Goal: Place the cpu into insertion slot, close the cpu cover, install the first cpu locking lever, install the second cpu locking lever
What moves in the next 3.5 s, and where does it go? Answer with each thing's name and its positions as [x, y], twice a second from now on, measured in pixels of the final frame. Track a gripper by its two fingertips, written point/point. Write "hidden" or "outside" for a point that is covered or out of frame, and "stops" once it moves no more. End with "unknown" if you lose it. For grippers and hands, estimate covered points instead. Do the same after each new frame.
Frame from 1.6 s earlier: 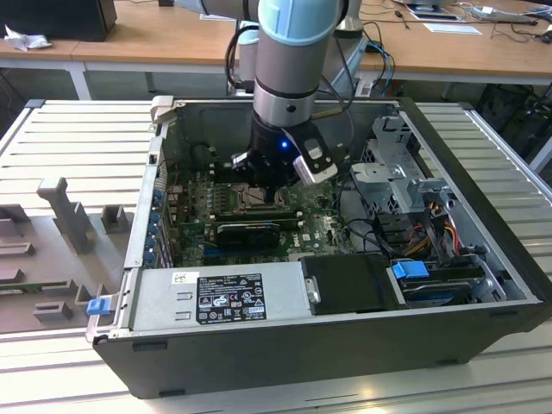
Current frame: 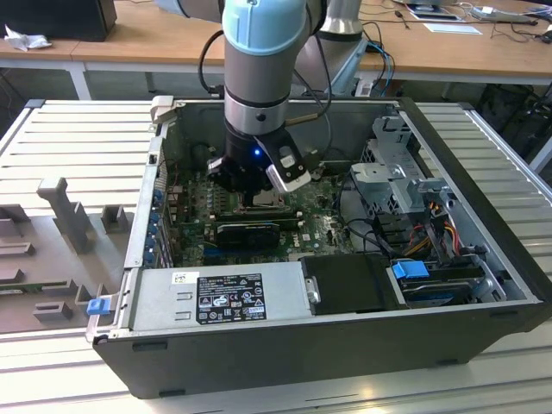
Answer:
gripper: [248, 204]/[247, 204] [246, 204]/[246, 204] [242, 208]/[241, 208] [241, 211]/[240, 211] [239, 212]/[239, 212] [237, 211]/[237, 211] stops

